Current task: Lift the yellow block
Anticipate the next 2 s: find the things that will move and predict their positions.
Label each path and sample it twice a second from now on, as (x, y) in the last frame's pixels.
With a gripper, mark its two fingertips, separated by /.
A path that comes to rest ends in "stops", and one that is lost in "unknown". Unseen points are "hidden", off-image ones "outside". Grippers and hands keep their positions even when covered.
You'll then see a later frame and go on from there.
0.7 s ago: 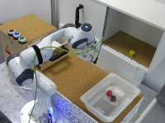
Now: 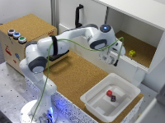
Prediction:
gripper: (118, 54)/(109, 50) (128, 55)/(119, 51) (133, 55)/(124, 51) (133, 53)/(124, 49) (135, 53)/(126, 49)

